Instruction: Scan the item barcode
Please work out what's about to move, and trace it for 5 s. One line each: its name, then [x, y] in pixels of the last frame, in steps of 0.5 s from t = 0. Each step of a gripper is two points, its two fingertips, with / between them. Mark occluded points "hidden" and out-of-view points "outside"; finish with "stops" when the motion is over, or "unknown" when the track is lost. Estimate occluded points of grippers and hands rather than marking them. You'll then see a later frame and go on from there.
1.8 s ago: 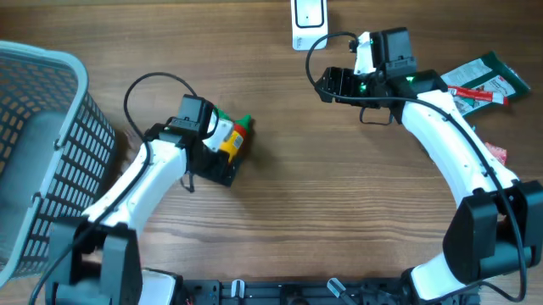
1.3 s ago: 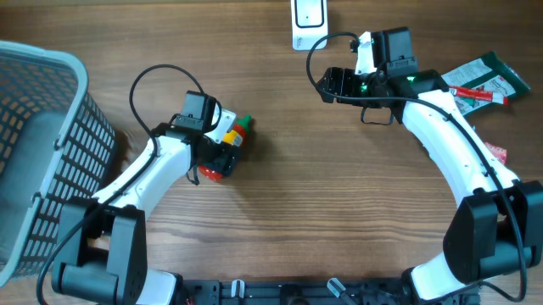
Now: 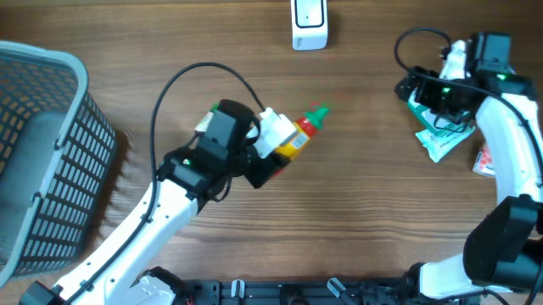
red sauce bottle with yellow label and green cap: [295, 143] [302, 144] [306, 145] [306, 145] [306, 145] [306, 144] [305, 142] [308, 141] [323, 141] [328, 94] [333, 47]
robot's left gripper: [272, 146]/[284, 159] [288, 145]/[298, 161] [288, 146]/[299, 162] [288, 146]/[299, 162] [289, 146]/[299, 162] [289, 146]/[299, 162] [286, 144]/[297, 160] [286, 144]/[297, 159] [282, 126]/[309, 163] [259, 139]/[291, 172] [250, 147]/[282, 179]
robot's right gripper: [396, 89]/[430, 105] [382, 85]/[400, 86] [327, 118]/[326, 88] [326, 133]/[326, 110] [325, 131]/[324, 113] [317, 130]/[315, 113] [319, 131]/[318, 118] [319, 126]/[318, 117] [318, 116]/[317, 107] [315, 37]/[324, 35] outside

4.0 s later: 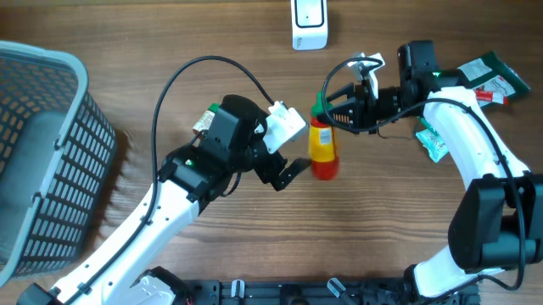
red sauce bottle with yellow label and green cap: [323, 141] [328, 94] [333, 47] [332, 9] [311, 10] [321, 2] [326, 1] hidden [504, 103] [511, 105] [519, 108]
robot's left gripper: [282, 126]/[309, 163] [259, 139]/[291, 172] [250, 147]/[282, 179] [211, 150]/[252, 185] [216, 154]/[256, 189] [218, 154]/[257, 188] [218, 153]/[258, 188] [218, 157]/[256, 190] [217, 157]/[257, 190] [217, 157]/[257, 190] [210, 154]/[252, 184]
robot's right gripper: [318, 116]/[317, 107] [315, 37]/[324, 35] outside [300, 2]/outside [279, 8]/outside outside outside outside [528, 80]/[540, 93] outside outside

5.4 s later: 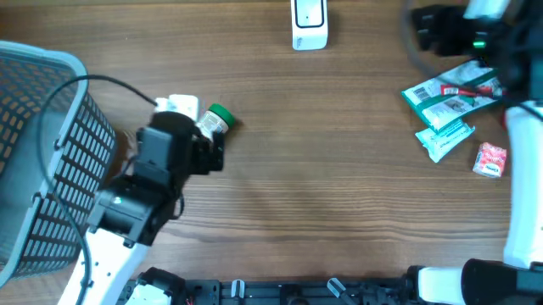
small jar with green lid: [214, 124] [214, 124] [214, 124] [214, 124] [224, 123] [240, 121] [258, 123] [266, 125] [272, 126] [277, 127] [278, 127]
robot's left gripper: [166, 131]/[216, 135] [147, 145]/[183, 137] [178, 137]/[178, 137] [185, 138]/[185, 138] [212, 130]/[212, 130] [227, 126]/[227, 126] [235, 124]/[235, 123] [259, 126]/[259, 126] [251, 125]/[251, 125] [202, 124]/[202, 124] [177, 143]/[209, 144]
robot's right gripper: [400, 18]/[434, 14] [281, 71]/[299, 61] [282, 67]/[283, 67] [227, 100]/[227, 100] [235, 107]/[235, 107] [258, 109]/[258, 109] [271, 119]/[271, 119] [294, 121]/[295, 121] [306, 109]/[306, 109] [296, 106]/[315, 109] [294, 105]/[313, 97]

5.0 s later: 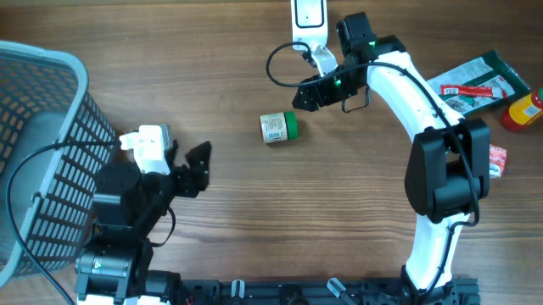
small jar with green lid: [278, 127] [278, 127] [278, 127] [278, 127] [278, 128] [278, 128] [277, 127] [277, 123] [284, 106] [297, 79] hidden
robot's left gripper: [177, 143]/[209, 144] [174, 159]/[216, 159] [175, 169]/[217, 168] stops
robot's right gripper: [294, 105]/[313, 97] [280, 112]/[301, 105] [300, 114]/[305, 78] [304, 135]/[290, 97] [295, 146]/[284, 112] [287, 145]/[279, 112] [285, 142]/[280, 115] [283, 138]/[281, 117] [296, 105]/[301, 81] [295, 99]/[304, 72] [327, 37]/[354, 17]

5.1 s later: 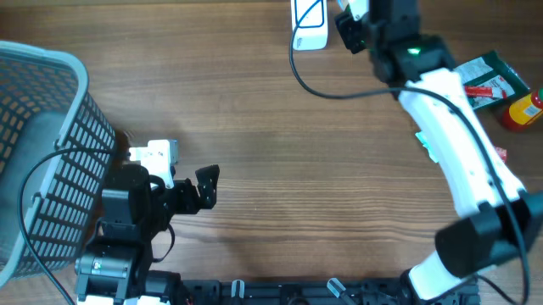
small jar with green lid: hidden hidden [323, 21] [323, 18] [332, 9] [400, 14] [481, 57] [495, 123] [472, 148] [465, 156] [465, 156]
robot's right gripper: [345, 16]/outside [328, 26]/[329, 5] [335, 24]/[330, 3] [334, 24]/[328, 2] [346, 14]/outside [410, 4]/outside [480, 81]/[510, 91] [474, 122]/[503, 135] [461, 148]/[487, 163] [465, 104]/[500, 129] [388, 74]/[432, 77]

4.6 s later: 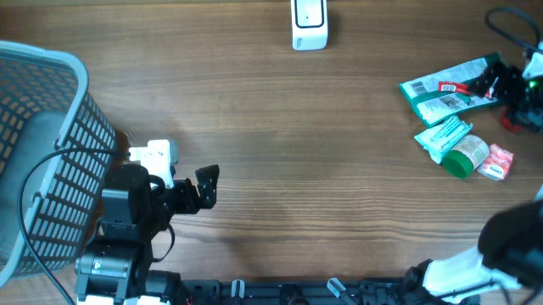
robot's left gripper: [175, 169]/[217, 168] [175, 169]/[217, 168] [160, 173]/[204, 171] [130, 171]/[174, 164] [137, 163]/[179, 159] [153, 161]/[195, 162] stops
robot's right gripper: [467, 86]/[504, 110] [388, 74]/[432, 77] [388, 74]/[432, 77] [388, 73]/[432, 77] [388, 73]/[432, 77] [388, 73]/[432, 77] [385, 56]/[430, 53] [355, 158]/[398, 132] [367, 166]/[410, 152] stops

